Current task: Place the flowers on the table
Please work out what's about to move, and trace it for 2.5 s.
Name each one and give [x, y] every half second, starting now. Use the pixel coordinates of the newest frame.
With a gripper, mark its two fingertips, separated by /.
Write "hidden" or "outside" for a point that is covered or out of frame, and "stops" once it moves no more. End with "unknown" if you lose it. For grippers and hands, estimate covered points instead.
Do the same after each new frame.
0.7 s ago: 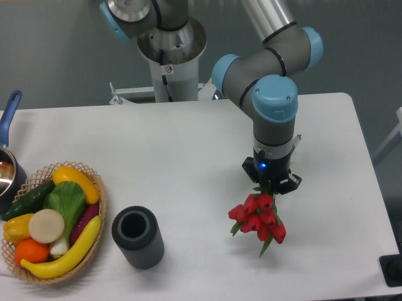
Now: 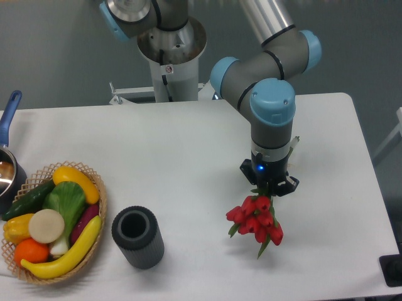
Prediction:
red tulip bouquet: [262, 205] [258, 207] [253, 210] [251, 212] stops
gripper: [271, 198]/[265, 195] [269, 199]/[262, 195] [261, 204]/[255, 201] [262, 207]/[250, 201] [269, 208]/[240, 192] [276, 187]/[244, 174]

